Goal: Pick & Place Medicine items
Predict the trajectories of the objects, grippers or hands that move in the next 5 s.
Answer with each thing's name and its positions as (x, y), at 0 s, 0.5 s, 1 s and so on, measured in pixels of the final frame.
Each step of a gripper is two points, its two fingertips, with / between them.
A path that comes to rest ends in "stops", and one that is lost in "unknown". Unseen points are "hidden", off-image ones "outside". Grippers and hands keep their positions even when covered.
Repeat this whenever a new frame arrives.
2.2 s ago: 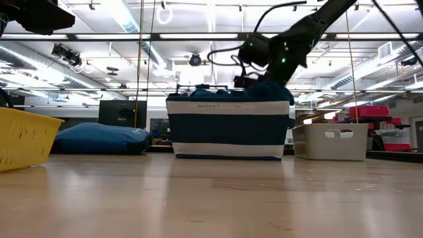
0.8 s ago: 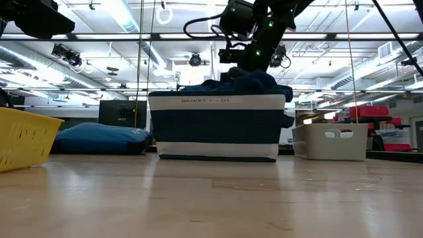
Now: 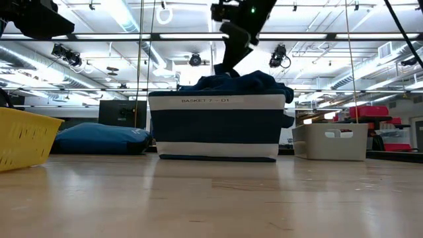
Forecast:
dark blue cloth: (241, 87) (241, 87) (246, 91) (249, 92) stops
robot's left gripper: (74, 27)/(10, 2) (74, 27)/(10, 2) (74, 29)/(11, 6) (74, 31)/(12, 7) (74, 29)/(13, 4) (75, 14)/outside outside outside outside outside outside
robot's right gripper: (224, 70)/(227, 69) (217, 50)/(220, 47) (221, 124)/(221, 124) (215, 105)/(215, 105) (206, 38)/(207, 38) outside outside outside outside outside outside

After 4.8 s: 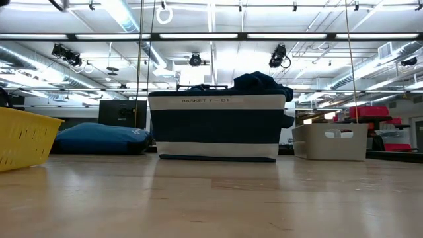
robot's left gripper: outside (59, 6)/outside outside outside (111, 31)/(59, 4) (120, 32)/(82, 10) (120, 36)/(83, 12) (121, 48)/(86, 26) (108, 37)/(68, 11) (91, 28)/outside (87, 22)/outside
robot's right gripper: outside outside outside outside outside outside outside/(399, 1) outside outside outside outside

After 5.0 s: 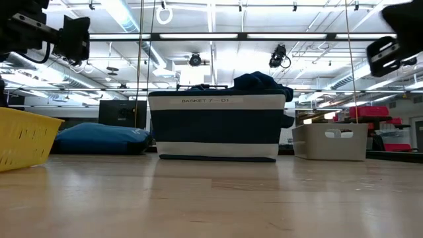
robot's left gripper: (87, 22)/outside (108, 28)/(71, 6) (113, 30)/(78, 7) (114, 38)/(80, 17) (116, 40)/(83, 20) (114, 46)/(81, 22) (92, 24)/outside (108, 39)/(76, 17) (113, 45)/(88, 25) stops
robot's right gripper: outside (353, 18)/(351, 20) (339, 27)/(338, 29) (356, 18)/(354, 20) (364, 16)/(362, 18) (365, 25)/(363, 27) (400, 4)/(397, 6) (390, 14)/(388, 16) (378, 26)/(376, 27) stops

